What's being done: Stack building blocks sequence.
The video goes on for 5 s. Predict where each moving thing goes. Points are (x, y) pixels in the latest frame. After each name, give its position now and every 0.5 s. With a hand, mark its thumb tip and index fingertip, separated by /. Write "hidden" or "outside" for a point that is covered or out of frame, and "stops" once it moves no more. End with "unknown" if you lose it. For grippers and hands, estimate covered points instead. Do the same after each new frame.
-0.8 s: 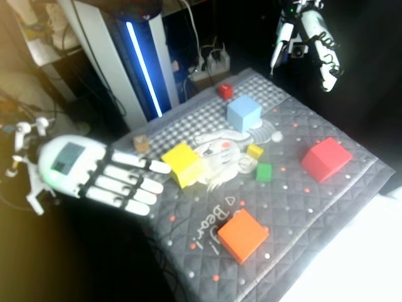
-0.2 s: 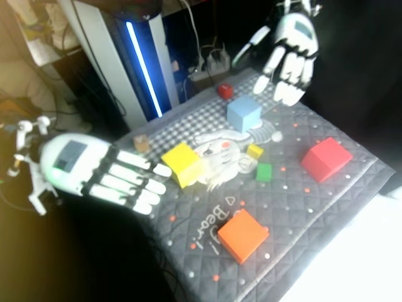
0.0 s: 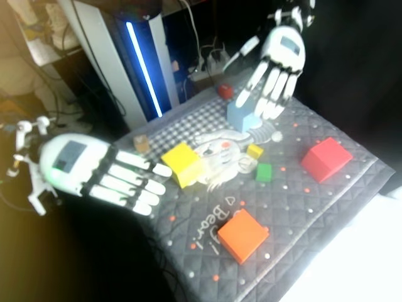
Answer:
light blue cube: (244, 113) (244, 113) (260, 110) (313, 109) (334, 133) (340, 133) (344, 134) (341, 137) (338, 141) (338, 144) (339, 145)
right robot hand: (224, 70)/(238, 106) (224, 92)/(236, 129) (246, 94)/(258, 124) (294, 99)/(323, 121) (313, 123)/(347, 147) (318, 123)/(353, 147) (322, 124)/(357, 148) (319, 128)/(354, 155) (316, 132)/(351, 162) (308, 134)/(364, 170) (292, 118)/(368, 149)

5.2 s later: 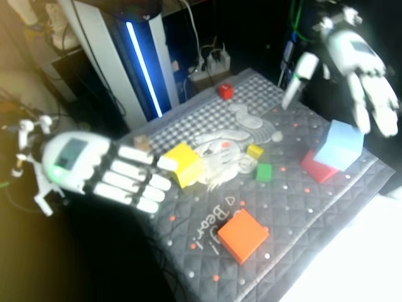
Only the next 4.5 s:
large yellow cube: (183, 165) (183, 165) (183, 165) (188, 168) (213, 184) (236, 210) hidden hidden (252, 230) (252, 230)
left robot hand: (137, 165)/(177, 166) (157, 146)/(203, 133) (170, 151)/(216, 139) (172, 161)/(217, 164) (192, 174)/(243, 179) (214, 194)/(267, 209) (226, 209)/(276, 229) (225, 211)/(290, 232) (229, 200)/(322, 211) (192, 148)/(274, 126)
right robot hand: (284, 108)/(365, 132) (257, 75)/(314, 77) (255, 76)/(310, 84) (257, 79)/(310, 88) (256, 80)/(310, 91) (256, 81)/(307, 93) (255, 82)/(306, 95) (256, 82)/(307, 96) (259, 83)/(307, 99) (269, 78)/(329, 73)

